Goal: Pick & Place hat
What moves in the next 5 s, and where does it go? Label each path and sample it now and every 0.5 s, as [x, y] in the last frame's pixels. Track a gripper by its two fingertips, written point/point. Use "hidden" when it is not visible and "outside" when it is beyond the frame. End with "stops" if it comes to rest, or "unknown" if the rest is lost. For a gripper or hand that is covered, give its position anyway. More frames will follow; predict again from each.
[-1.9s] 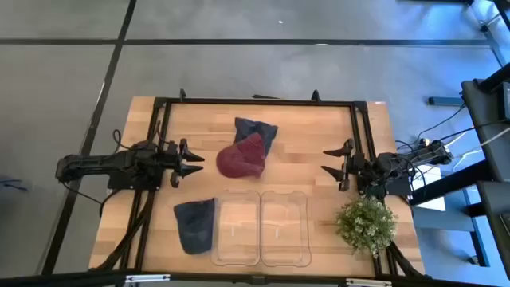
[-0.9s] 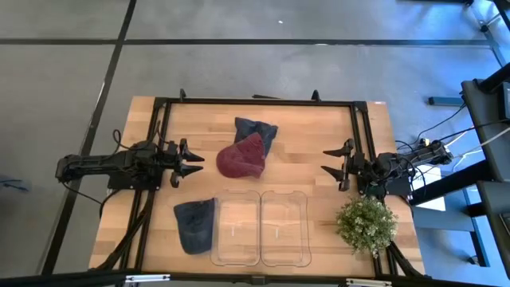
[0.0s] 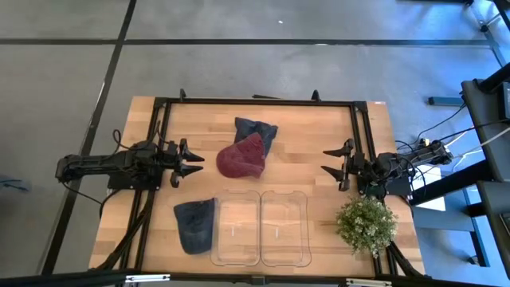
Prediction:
maroon cap: [242, 158] [242, 158] [242, 158] [242, 158] [242, 158] [242, 158] [242, 158] [242, 158] [242, 158] [250, 154] [264, 147]
robot's left gripper: [205, 161]/[203, 168] [205, 161]/[203, 168] [205, 160]/[203, 167] [198, 138]/[199, 144] stops
robot's right gripper: [321, 166]/[323, 152] [321, 166]/[323, 152] [327, 144]/[331, 138] [334, 136]/[336, 131] [332, 129]/[336, 123] [319, 123]/[328, 116] [294, 138]/[302, 139] [274, 149]/[281, 149] [257, 158]/[263, 157] [259, 159]/[261, 159] [255, 155]/[255, 154]

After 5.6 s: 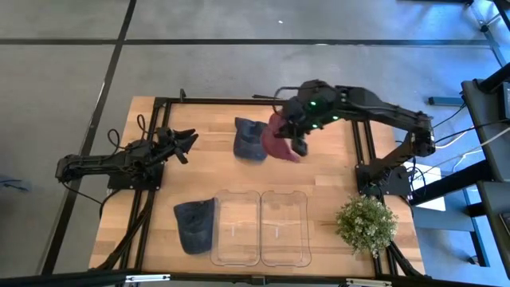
maroon cap: [280, 140] [279, 167] [278, 195] [280, 210] [282, 208] [280, 207] stops
robot's left gripper: [195, 130]/[198, 134] [193, 128]/[197, 132] [194, 129]/[198, 134] [194, 129]/[198, 134] [195, 130]/[199, 135] [196, 132]/[200, 136] [196, 132]/[200, 136] [201, 137]/[203, 141] [201, 137]/[204, 143] [204, 143]/[206, 151] [203, 171]/[203, 180]
robot's right gripper: [275, 137]/[275, 135] [296, 189]/[295, 186] [291, 217]/[289, 215] [297, 214]/[295, 212] [301, 209]/[299, 207] [295, 201]/[294, 199] [294, 195]/[289, 186] [294, 175]/[291, 159] [298, 159]/[298, 144] [300, 140]/[304, 126] [300, 134]/[305, 121]

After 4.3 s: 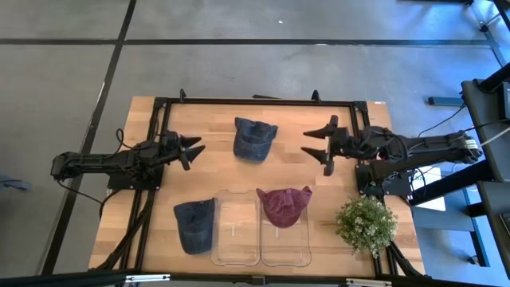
dark blue cap: [195, 225] [195, 225] [195, 225] [195, 225] [195, 222] [193, 219] [193, 212] [194, 180] [195, 136] [217, 164] [238, 203]
robot's left gripper: [202, 139]/[206, 147] [207, 157]/[207, 166] [200, 189]/[201, 199] [202, 198]/[202, 208] [201, 199]/[202, 205] [197, 202]/[197, 202] [190, 193]/[190, 193] [188, 163]/[188, 163] [182, 131]/[182, 131] [201, 151]/[201, 151] [235, 189]/[235, 189]
robot's right gripper: [301, 148]/[303, 134] [300, 134]/[305, 121] [300, 136]/[304, 123] [300, 138]/[304, 126] [300, 140]/[304, 127] [300, 140]/[305, 127] [300, 140]/[305, 127] [300, 139]/[305, 127] [300, 138]/[304, 126] [302, 132]/[308, 120] [303, 137]/[309, 125]

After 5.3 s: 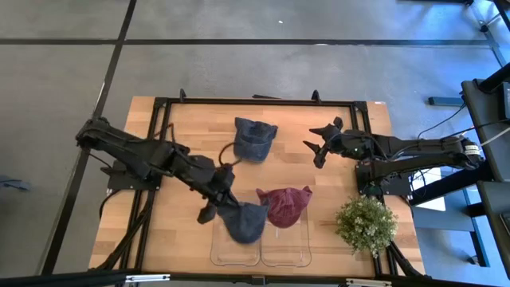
dark blue cap: [243, 219] [241, 223] [239, 217] [237, 204] [238, 200] stops
dark blue cap: [254, 139] [254, 139] [254, 139] [254, 139] [254, 139] [254, 139] [254, 139] [254, 139] [254, 139] [253, 140] [243, 148]
robot's left gripper: [239, 207]/[239, 207] [238, 216]/[238, 216] [233, 200]/[233, 200] [237, 185]/[238, 186] [238, 177]/[238, 181] [236, 162]/[238, 170] [237, 133]/[240, 142] [243, 117]/[245, 123] [248, 111]/[250, 116] [246, 123]/[249, 127] [235, 143]/[237, 147]
robot's right gripper: [303, 141]/[309, 130] [302, 142]/[308, 131] [300, 138]/[306, 127] [300, 138]/[306, 127] [300, 138]/[306, 127] [300, 138]/[306, 127] [295, 126]/[300, 117] [286, 129]/[292, 121] [284, 123]/[290, 114] [288, 115]/[295, 107] [289, 118]/[296, 110]

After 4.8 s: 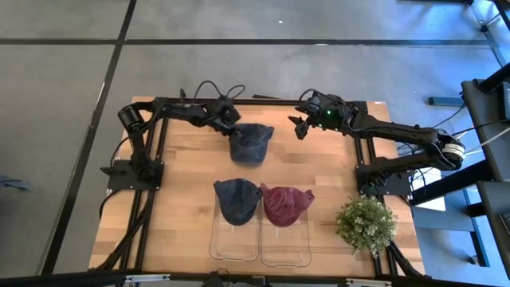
dark blue cap: [250, 142] [233, 156] [234, 156] [235, 155] [235, 155] [236, 154] [237, 147] [241, 130] [241, 128] [240, 156] [239, 186]
robot's left gripper: [242, 135]/[245, 139] [224, 149]/[227, 154] [234, 125]/[237, 130] [239, 133]/[241, 139] [239, 136]/[240, 141] [237, 138]/[238, 141] [237, 133]/[237, 133] [235, 115]/[235, 115] [231, 109]/[231, 109] [228, 135]/[228, 135] [229, 196]/[229, 196]
robot's right gripper: [289, 117]/[295, 108] [289, 118]/[296, 110] [289, 118]/[296, 110] [289, 118]/[296, 110] [291, 115]/[297, 108] [291, 116]/[297, 107] [291, 116]/[297, 107] [291, 116]/[297, 107] [291, 116]/[298, 108] [292, 121]/[299, 113] [296, 126]/[303, 118]

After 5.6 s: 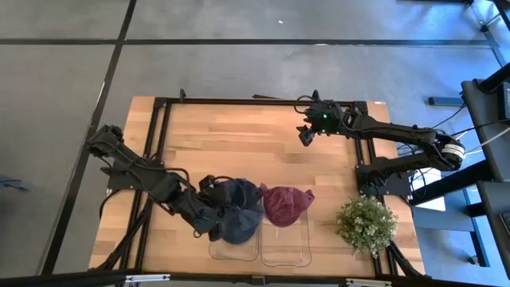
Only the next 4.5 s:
dark blue cap: [238, 222] [238, 217] [238, 214] stops
robot's left gripper: [233, 209]/[233, 209] [234, 199]/[234, 199] [231, 195]/[232, 197] [232, 187]/[235, 195] [233, 157]/[237, 166] [237, 137]/[239, 145] [202, 124]/[206, 132] [202, 134]/[205, 141] [196, 136]/[198, 142] [200, 140]/[201, 146]
robot's right gripper: [297, 128]/[304, 120] [297, 128]/[304, 121] [297, 128]/[304, 121] [297, 128]/[304, 121] [290, 133]/[295, 125] [308, 137]/[313, 127] [329, 147]/[331, 137] [326, 150]/[328, 140] [325, 148]/[327, 137] [320, 150]/[322, 140]

